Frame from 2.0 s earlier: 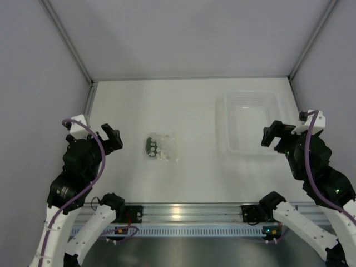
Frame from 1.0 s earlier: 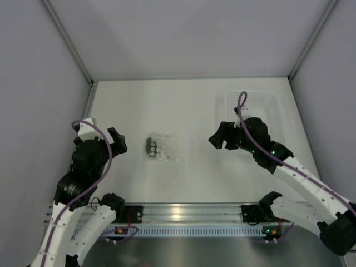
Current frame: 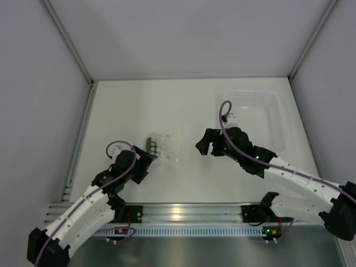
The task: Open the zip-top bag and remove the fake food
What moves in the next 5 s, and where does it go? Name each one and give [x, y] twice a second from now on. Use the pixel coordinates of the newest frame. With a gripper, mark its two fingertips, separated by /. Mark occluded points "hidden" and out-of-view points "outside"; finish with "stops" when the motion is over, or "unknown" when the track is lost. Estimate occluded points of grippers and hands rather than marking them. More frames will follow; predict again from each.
clear dotted zip-top bag: [161, 147] [161, 147] [161, 147] [161, 146] [162, 144] [170, 143] [178, 142] stops
dark green fake food: [151, 147] [151, 147] [151, 147] [151, 146] [153, 146] [160, 147] [170, 145] stops
robot's left gripper: [147, 172]/[156, 157] [159, 170]/[167, 156] [163, 161]/[168, 150] [164, 157]/[166, 150] [165, 154]/[165, 154] [171, 143]/[171, 143] [182, 139]/[182, 139] [183, 135]/[183, 135] stops
robot's right gripper: [197, 145]/[212, 144] [203, 147]/[219, 146] [207, 147]/[222, 146] [208, 148]/[224, 147] [209, 148]/[225, 147] [204, 149]/[217, 150] [198, 147]/[207, 153] [199, 137]/[207, 144] [194, 135]/[201, 140] [194, 130]/[199, 133] [191, 135]/[196, 138]

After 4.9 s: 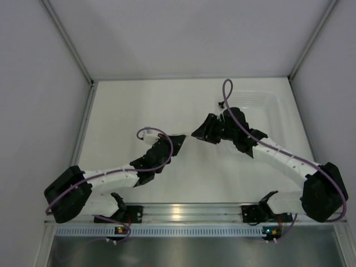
clear dotted zip-top bag: [179, 141] [180, 141] [181, 142] [189, 140] [202, 143] [207, 156] [203, 162] [197, 166] [200, 162] stops
dark green fake food: [171, 145] [172, 145] [175, 145] [188, 145] [202, 148] [208, 161] [203, 167] [196, 171] [201, 166] stops
robot's left gripper: [184, 136]/[184, 136] [186, 135]/[186, 135] [186, 138]/[186, 138] [182, 145]/[188, 136] [174, 125]/[187, 129] [187, 137]/[192, 157] [193, 127]/[195, 151] [202, 140]/[198, 157] [202, 149]/[199, 157] [198, 153]/[198, 153] [197, 152]/[197, 152]
robot's right gripper: [192, 134]/[197, 136] [190, 135]/[194, 137] [193, 134]/[194, 134] [194, 131]/[194, 131] [204, 141]/[204, 140] [217, 154]/[217, 153] [214, 158]/[215, 157] [207, 161]/[207, 160] [206, 157]/[206, 156] [202, 156]/[207, 144] [213, 153]/[217, 144]

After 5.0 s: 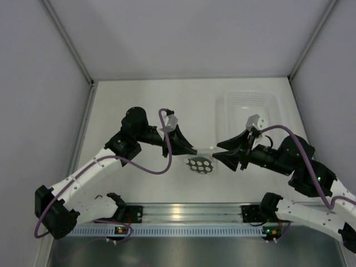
clear dotted zip-top bag: [200, 161] [199, 164] [199, 165] [199, 166] [199, 165] [200, 165] [199, 164] [199, 164] [200, 163] [204, 162] [212, 158]
dark green fake food: [200, 165] [199, 168] [199, 169] [199, 170] [199, 169] [200, 168] [201, 168] [201, 167] [201, 166] [207, 166] [215, 163]
robot's left gripper: [197, 152]/[197, 152] [196, 154]/[196, 154] [196, 156]/[196, 156] [196, 156]/[196, 156] [196, 156]/[196, 156] [198, 131]/[197, 153] [206, 140]/[204, 148] [206, 145]/[204, 151] [206, 147]/[205, 149] [203, 148]/[202, 150] [189, 153]/[189, 154]
robot's right gripper: [212, 153]/[217, 144] [212, 157]/[214, 153] [210, 158]/[211, 154] [210, 157]/[211, 154] [208, 156]/[208, 156] [205, 153]/[205, 153] [203, 153]/[203, 153] [203, 152]/[203, 151] [203, 152]/[203, 151] [207, 151]/[207, 151] [215, 144]/[215, 144]

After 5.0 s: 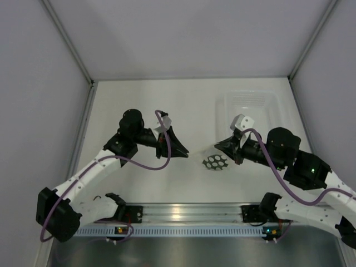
clear dotted zip-top bag: [213, 158] [213, 159] [213, 162] [210, 166] [209, 166] [210, 164] [210, 164] [210, 165] [209, 162] [200, 148] [190, 134]
dark green fake food: [215, 162] [216, 165] [215, 165] [213, 170] [211, 169] [213, 167] [212, 168] [211, 170] [210, 168] [200, 154] [190, 140]
robot's left gripper: [188, 153]/[188, 155] [184, 149]/[184, 151] [186, 133]/[185, 151] [193, 130]/[193, 146] [197, 140]/[197, 151] [199, 145]/[198, 153] [198, 145]/[198, 153] [198, 145]/[198, 152] [199, 151]/[199, 152] [197, 139]/[197, 139] [185, 126]/[185, 126]
robot's right gripper: [215, 144]/[215, 144] [218, 146]/[219, 146] [217, 151]/[217, 150] [214, 154]/[214, 154] [212, 154]/[212, 153] [211, 152]/[211, 152] [210, 151]/[211, 150] [210, 152]/[210, 152] [210, 150]/[210, 149] [206, 152]/[216, 138] [201, 141]/[213, 141]

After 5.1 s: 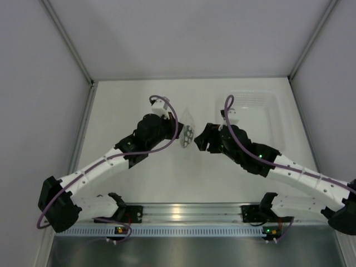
clear dotted zip-top bag: [187, 130] [187, 131] [186, 133] [185, 137] [185, 146] [189, 148] [192, 147] [195, 144] [196, 146] [195, 149] [195, 151]
dark green fake food: [187, 136] [188, 137] [185, 139] [183, 142] [183, 150] [189, 151] [194, 151] [197, 150] [196, 151] [196, 153] [195, 155]
robot's left gripper: [183, 125]/[183, 125] [183, 128]/[183, 128] [183, 129]/[183, 129] [175, 130]/[175, 130] [174, 136]/[174, 136] [176, 138]/[176, 138] [178, 141]/[178, 141] [186, 138]/[186, 138] [190, 140]/[190, 140] [191, 140]/[191, 140] [187, 145]/[187, 145]
robot's right gripper: [196, 138]/[207, 139] [185, 128]/[196, 129] [183, 124]/[191, 125] [196, 134]/[196, 134] [197, 140]/[198, 140] [199, 139]/[202, 138] [199, 139]/[203, 138] [196, 132]/[198, 132] [194, 137]/[195, 137] [196, 143]/[196, 143] [197, 145]/[197, 145]

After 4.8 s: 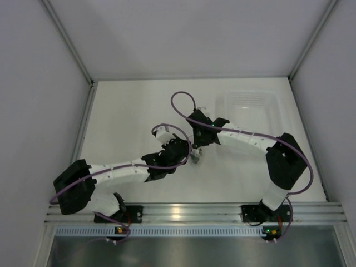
clear dotted zip-top bag: [195, 150] [195, 152] [196, 152] [196, 153] [194, 154] [193, 154] [191, 154] [191, 155] [190, 151] [188, 148] [188, 148]
dark green fake food: [195, 154] [196, 155] [197, 155] [197, 156] [194, 156] [193, 155] [191, 156] [192, 155] [191, 152] [190, 148] [190, 146]
robot's left gripper: [189, 142]/[189, 142] [185, 148]/[185, 148] [185, 148]/[185, 148] [185, 148]/[185, 148] [184, 150]/[184, 150] [182, 151]/[182, 151] [177, 155]/[177, 155] [179, 154]/[179, 154] [179, 147]/[179, 147] stops
robot's right gripper: [199, 143]/[199, 143] [194, 148]/[196, 148] [194, 149]/[197, 148] [193, 152]/[201, 150] [190, 153]/[200, 151] [188, 153]/[198, 150] [184, 157]/[195, 153] [185, 156]/[194, 153] [186, 152]/[196, 149] [185, 148]/[195, 145] [184, 145]/[194, 143]

